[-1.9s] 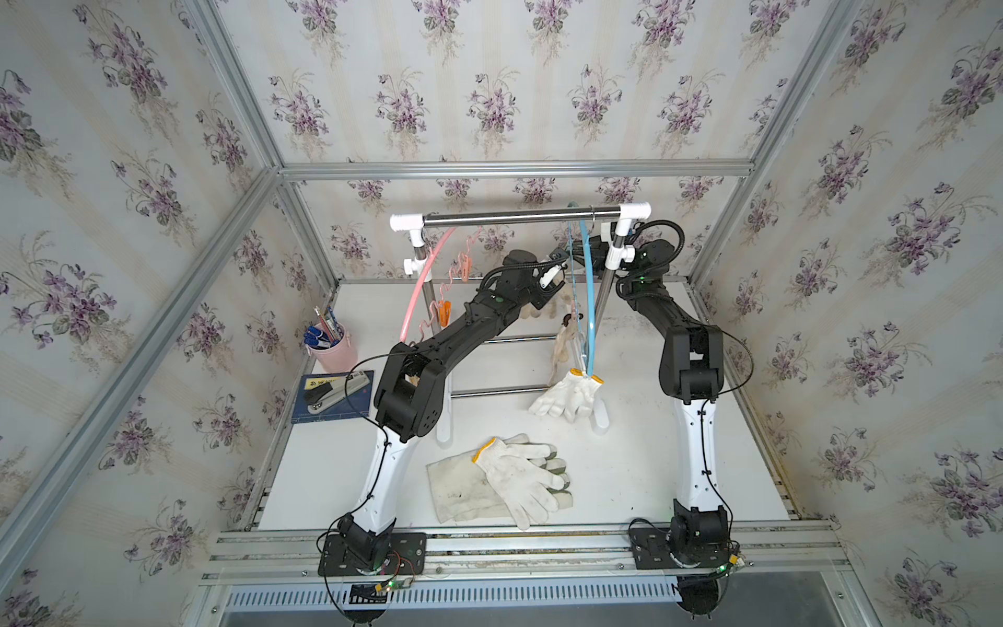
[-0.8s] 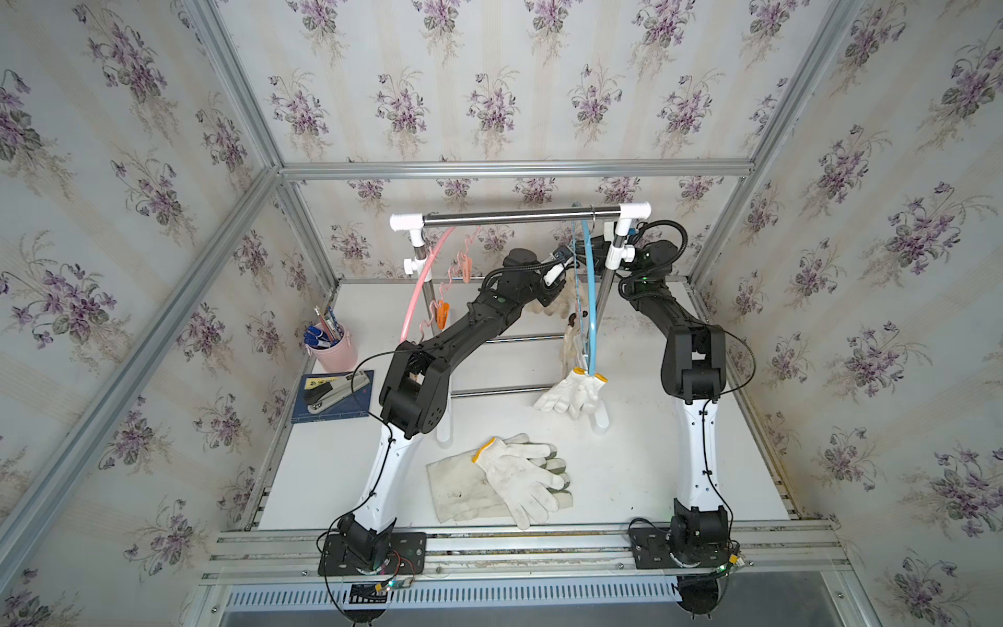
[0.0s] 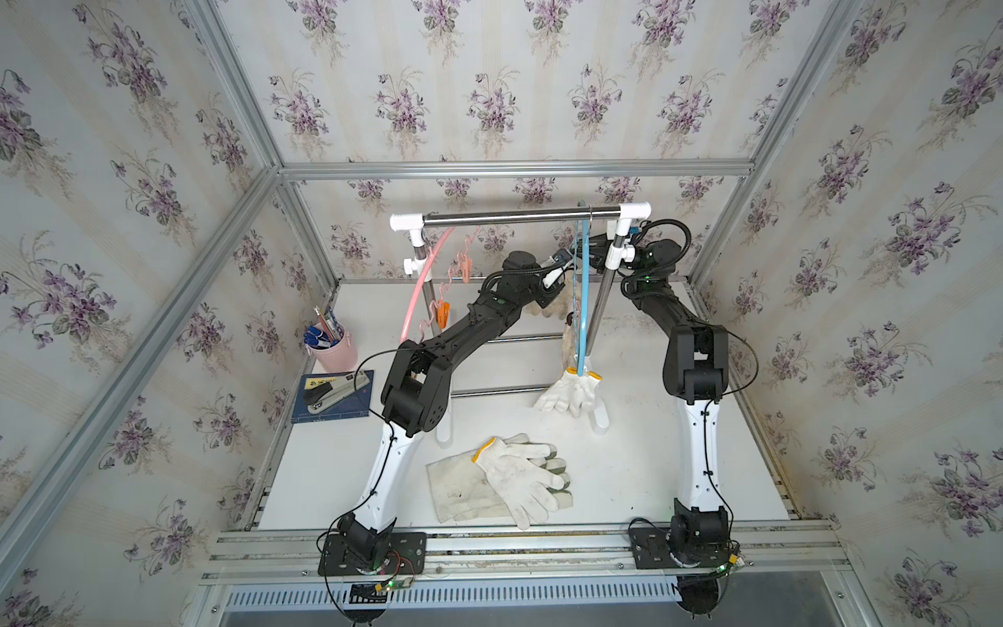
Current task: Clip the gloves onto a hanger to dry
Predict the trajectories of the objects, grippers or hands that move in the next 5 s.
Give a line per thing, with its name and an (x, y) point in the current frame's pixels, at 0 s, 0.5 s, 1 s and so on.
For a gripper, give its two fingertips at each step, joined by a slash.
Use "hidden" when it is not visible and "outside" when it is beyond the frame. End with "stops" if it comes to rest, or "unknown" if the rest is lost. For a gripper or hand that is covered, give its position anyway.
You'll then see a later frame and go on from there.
blue clip hanger: (585, 287) (576, 287) (571, 287) (572, 287) (567, 287) (575, 287) (569, 288) (566, 287) (564, 284) (567, 286) (575, 285)
white glove with yellow cuff: (569, 393) (552, 392) (541, 391) (549, 392) (536, 392) (559, 393) (543, 399) (536, 395) (532, 390) (544, 400) (569, 401)
beige work glove: (570, 346) (561, 346) (556, 346) (559, 346) (550, 345) (561, 345) (554, 347) stops
robot's left gripper: (559, 271)/(560, 273) (556, 264)/(557, 266) (559, 269)/(560, 270) (560, 265)/(561, 266) (560, 263)/(561, 265) (560, 262)/(561, 264) (548, 258)/(560, 272) (531, 259)/(557, 286) (513, 299)/(539, 327) (497, 328)/(527, 357) (472, 331)/(513, 365)
robot's right gripper: (571, 249)/(571, 243) (570, 251)/(570, 246) (569, 251)/(569, 246) (569, 251)/(569, 246) (567, 253)/(568, 248) (565, 261)/(567, 242) (572, 265)/(577, 236) (589, 267)/(599, 240) (603, 269)/(626, 252) (626, 298)/(660, 294) (608, 306)/(642, 293)

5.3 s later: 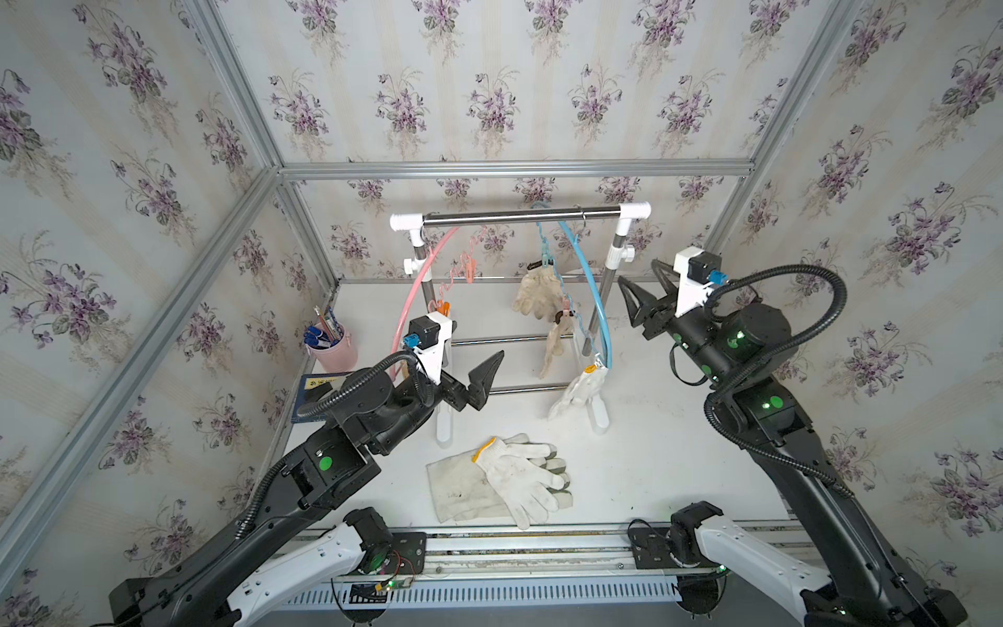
metal drying rack with white joints: (519, 306) (519, 306) (519, 306) (519, 306) (521, 305) (535, 304) (548, 303) (568, 301) (584, 299) stops
blue clip hanger: (580, 282) (580, 281) (580, 281) (583, 281) (583, 282) (594, 283) (604, 283) (620, 282) (632, 279) stops
pink clip hanger: (428, 293) (427, 293) (426, 293) (426, 293) (430, 293) (446, 293) (462, 293) (485, 290) (502, 287) stops
beige work glove: (539, 293) (516, 301) (523, 303) (528, 301) (538, 293) (558, 291) (578, 289) (596, 289) (614, 289) (628, 288) (633, 290)
white glove with yellow cuff: (581, 392) (593, 397) (595, 391) (595, 395) (588, 397) (591, 397) (593, 397) (601, 395) (604, 388) (594, 380) (586, 376)
beige work glove: (556, 343) (554, 353) (563, 350) (566, 347) (567, 344) (575, 343) (583, 341) (597, 339) (610, 335) (615, 330) (617, 330)
robot's left gripper: (458, 324)/(503, 352) (394, 294)/(452, 302) (357, 291)/(408, 285) (349, 266)/(397, 257) (354, 279)/(399, 272) (390, 298)/(428, 295) (412, 295)/(450, 294) (437, 288)/(475, 288) (451, 283)/(489, 283) (413, 286)/(458, 284) (384, 366)/(427, 355)
robot's right gripper: (620, 277)/(650, 263) (523, 262)/(550, 241) (511, 321)/(531, 300) (494, 410)/(505, 387) (493, 448)/(500, 421) (492, 451)/(499, 423) (497, 447)/(505, 416) (509, 424)/(525, 395) (525, 402)/(543, 380) (522, 407)/(548, 374) (525, 453)/(538, 430)

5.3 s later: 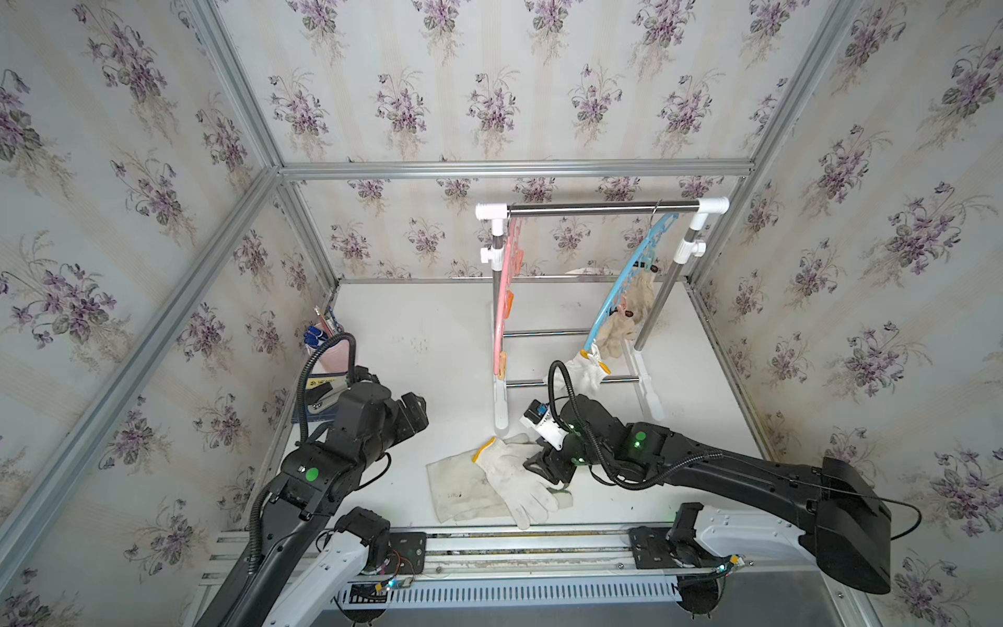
white glove with yellow cuff: (519, 477) (519, 477) (519, 477) (522, 462) (526, 431) (520, 409) (509, 409) (507, 410) (510, 412) (499, 415) (478, 416)
robot's left gripper: (389, 420)/(424, 402) (413, 456)/(441, 434) (413, 455)/(441, 432) (424, 442)/(453, 422) (446, 399)/(477, 404) (465, 401)/(486, 419) (478, 391)/(493, 408) (492, 399)/(499, 407) (487, 397)/(489, 399) (480, 400)/(481, 401) (447, 413)/(449, 415)
robot's right gripper: (525, 465)/(538, 443) (513, 461)/(526, 443) (512, 460)/(519, 449) (523, 446)/(524, 445) (534, 415)/(535, 414) (533, 396)/(534, 395) (522, 400)/(522, 399) (520, 400)/(521, 399) (521, 402)/(521, 401) (522, 404)/(532, 388) (544, 382)/(556, 364)

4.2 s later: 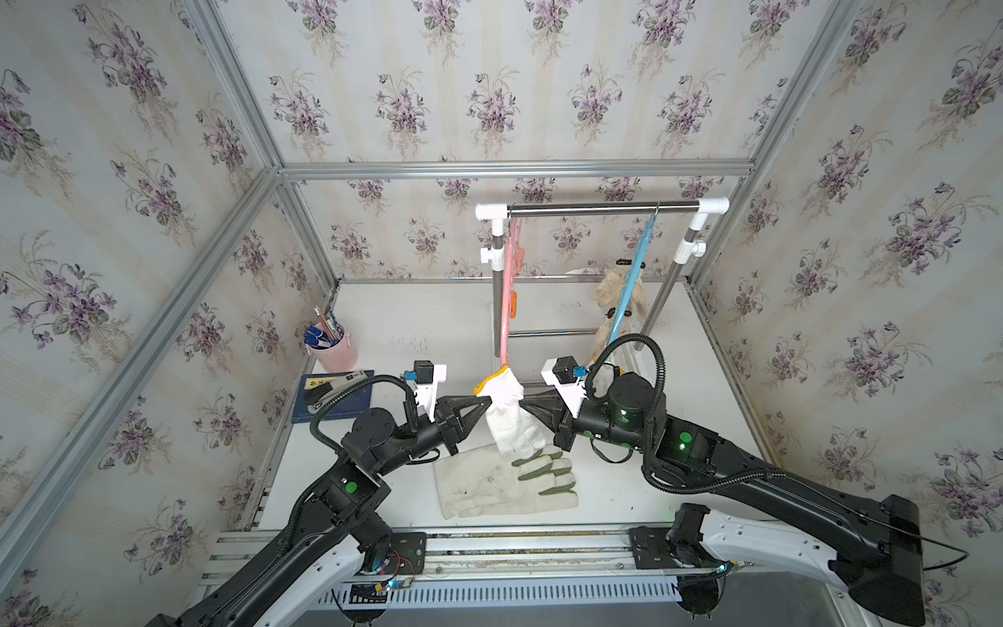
white glove with yellow cuff: (511, 414) (489, 415) (468, 416) (463, 417) (469, 417) (471, 417) (469, 418) (469, 419) (469, 419) (454, 428) (453, 427)
beige work glove: (619, 290) (620, 290) (620, 290) (625, 291) (630, 291) (610, 288) (591, 294) (577, 303) (588, 295) (605, 288) (614, 290)
white glove with yellow cuff: (597, 387) (596, 385) (594, 383) (587, 380) (580, 379) (607, 397) (640, 391) (669, 381) (658, 386) (641, 395) (618, 392)
robot's left gripper: (489, 399)/(491, 400) (454, 406)/(456, 407) (451, 414)/(452, 415) (461, 411)/(462, 413) (465, 412)/(466, 414) (466, 411)/(467, 413) (464, 412)/(466, 414) (463, 415)/(464, 416) (464, 413)/(465, 415) (449, 425)/(450, 426) (447, 423)/(448, 425)
robot's right gripper: (520, 402)/(522, 399) (541, 388)/(555, 370) (538, 392)/(544, 366) (538, 370)/(535, 348) (534, 372)/(535, 352) (560, 347)/(573, 336) (530, 368)/(543, 351) (508, 371)/(516, 348) (500, 366)/(507, 346) (480, 363)/(489, 344) (472, 360)/(481, 342)

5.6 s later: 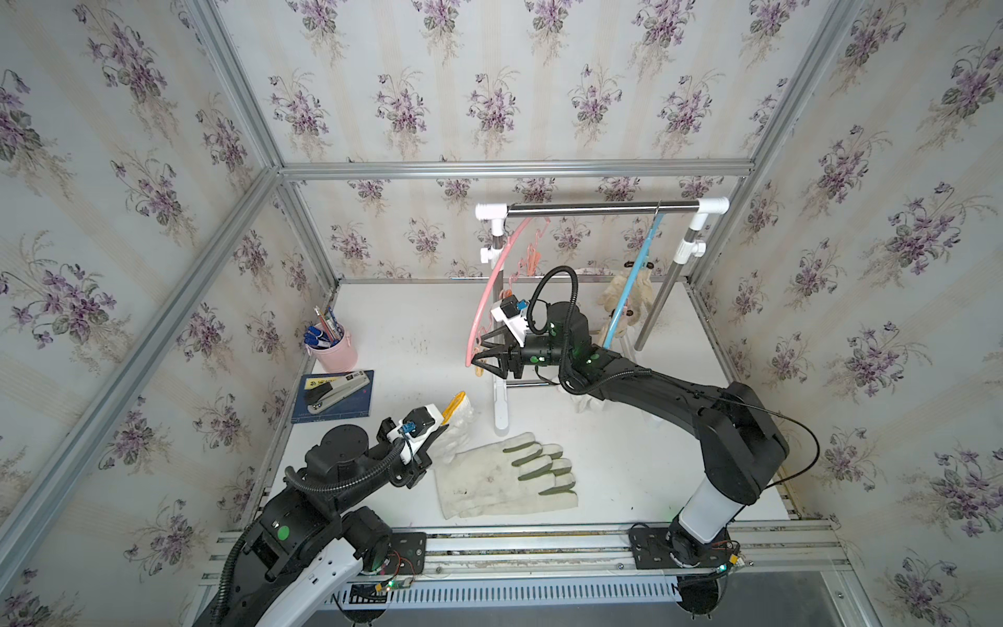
white glove with yellow cuff: (451, 426) (452, 426) (453, 425) (458, 419) (466, 412) (475, 405) (478, 400) (481, 394) stops
beige work glove: (627, 290) (620, 289) (614, 289) (609, 287) (607, 288) (606, 289) (604, 288) (602, 288) (599, 288) stops
white glove with yellow cuff: (594, 387) (595, 389) (597, 390) (601, 390) (606, 391) (611, 392) (618, 392) (628, 393) (635, 393) (641, 391) (645, 389)
robot's left gripper: (447, 423)/(448, 424) (447, 422)/(449, 424) (447, 422)/(448, 424) (454, 414)/(455, 415) (458, 406)/(459, 407) (475, 394)/(476, 396) (473, 394)/(474, 396) (476, 382)/(477, 384) stops

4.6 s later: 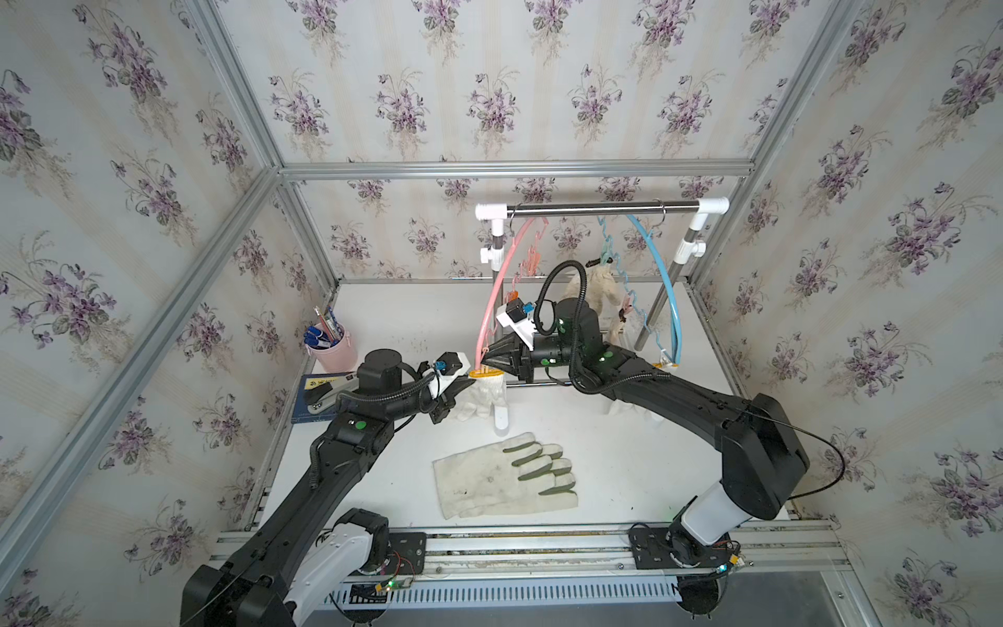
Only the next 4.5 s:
robot's left gripper: (473, 379)/(474, 380) (473, 377)/(474, 378) (473, 374)/(474, 375) (467, 367)/(475, 381) (441, 358)/(469, 397) (379, 364)/(427, 386) (360, 392)/(409, 403) (344, 413)/(395, 416) stops
robot's right gripper: (479, 359)/(480, 355) (480, 360)/(481, 355) (479, 368)/(484, 350) (482, 367)/(488, 347) (502, 372)/(510, 350) (520, 404)/(527, 383) (508, 486)/(511, 459) (486, 505)/(486, 480) (482, 509)/(481, 487) (478, 496)/(478, 492)

